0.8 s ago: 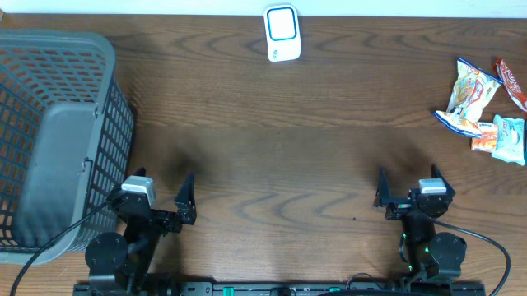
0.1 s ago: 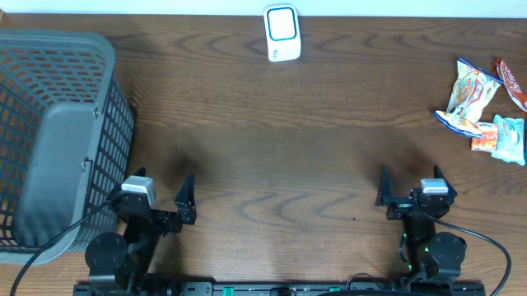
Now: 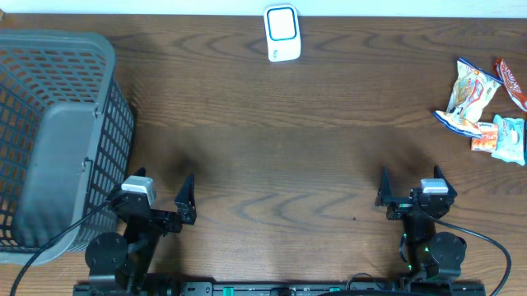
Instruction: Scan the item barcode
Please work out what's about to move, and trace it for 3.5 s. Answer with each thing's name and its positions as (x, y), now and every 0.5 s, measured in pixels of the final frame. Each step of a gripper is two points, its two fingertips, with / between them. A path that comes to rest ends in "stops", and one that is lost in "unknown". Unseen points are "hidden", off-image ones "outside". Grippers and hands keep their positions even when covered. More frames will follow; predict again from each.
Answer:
robot's left gripper: (146, 168)/(191, 175) (135, 155)/(183, 160) (138, 163)/(183, 167) stops

